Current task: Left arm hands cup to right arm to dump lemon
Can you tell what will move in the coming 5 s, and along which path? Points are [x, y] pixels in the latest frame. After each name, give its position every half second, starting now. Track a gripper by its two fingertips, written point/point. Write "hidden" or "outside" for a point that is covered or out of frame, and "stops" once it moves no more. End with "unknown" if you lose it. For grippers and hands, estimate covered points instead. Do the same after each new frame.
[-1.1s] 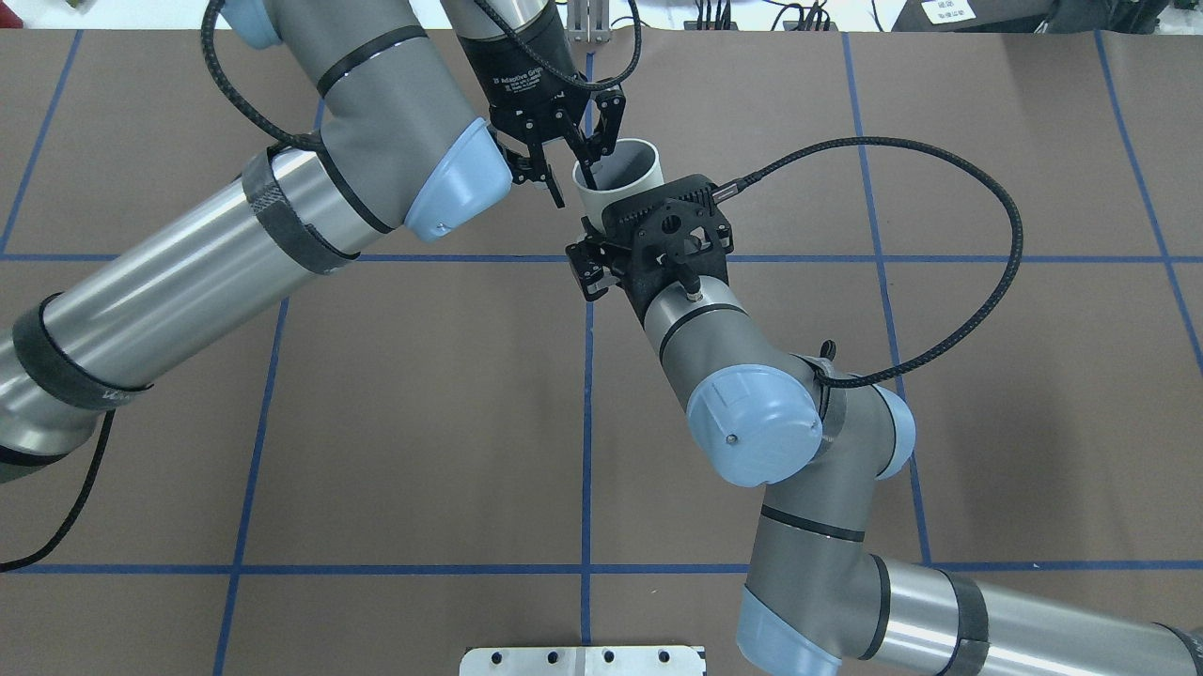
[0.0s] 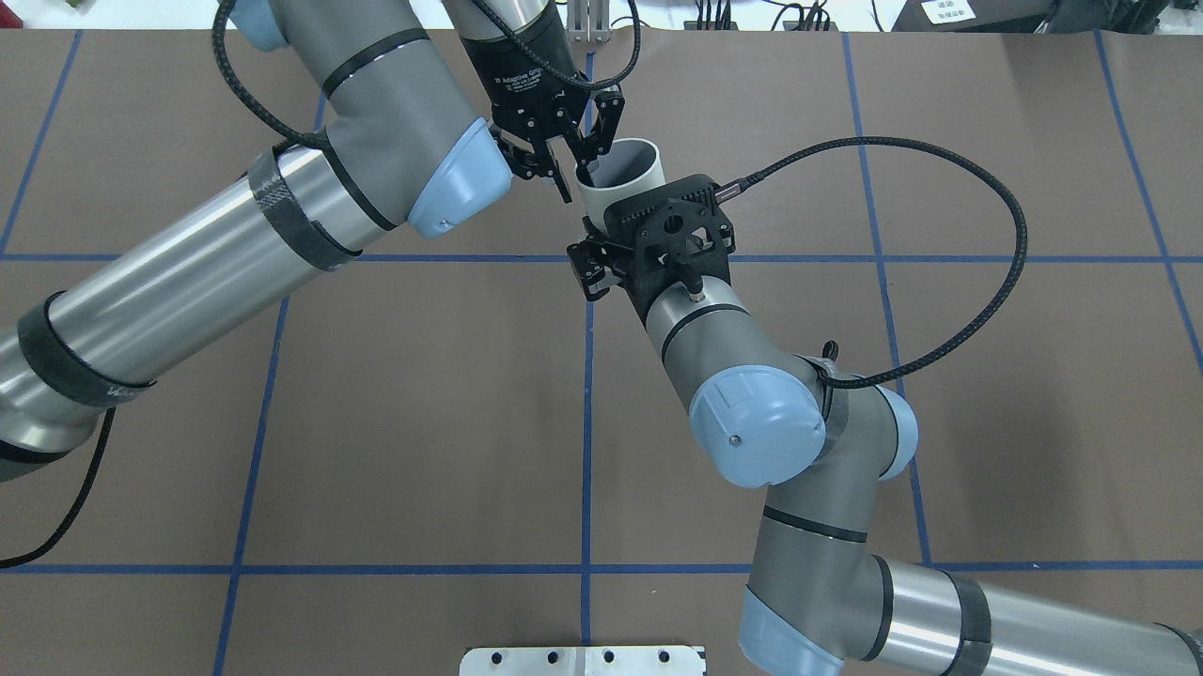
white cup: [618, 186] [618, 184] [618, 181] [603, 167] [545, 116] [487, 65] [343, 74] [221, 126] [113, 199] [69, 261] [94, 306]
robot's left gripper: [570, 195]/[589, 189] [580, 192]/[584, 191] [580, 189]/[583, 188] [576, 183]/[579, 182] [550, 127]/[554, 125] [464, 45]/[467, 43] [292, 69]/[296, 67] [166, 114]/[170, 113] [55, 199]/[59, 198] [12, 263]/[16, 262] [76, 314]/[79, 313]
robot's right gripper: [590, 223]/[662, 198] [588, 222]/[662, 197] [583, 222]/[663, 196] [586, 225]/[666, 199] [585, 227]/[665, 201] [596, 212]/[676, 186] [682, 143]/[758, 116] [869, 103]/[943, 71] [1036, 112]/[1110, 80] [1099, 136]/[1170, 105] [1112, 149]/[1183, 118]

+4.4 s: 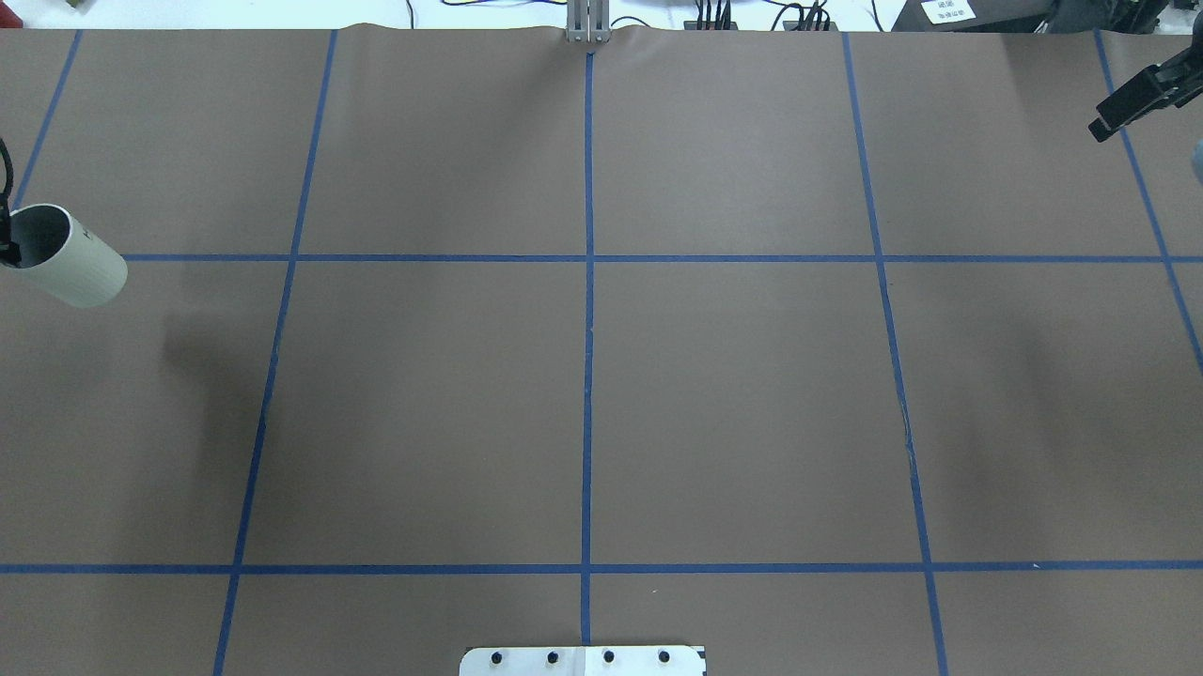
white cup: [66, 255] [91, 301] [115, 344] stops
robot's left gripper: [13, 257]/[16, 256] [71, 310]/[75, 309] [70, 340]/[74, 339] [9, 347]/[71, 341] outside outside outside outside outside outside outside
robot's right gripper: [1095, 135]/[1166, 103] [1111, 149]/[1182, 117] [1116, 149]/[1187, 119] [1136, 156]/outside outside outside outside outside outside stops

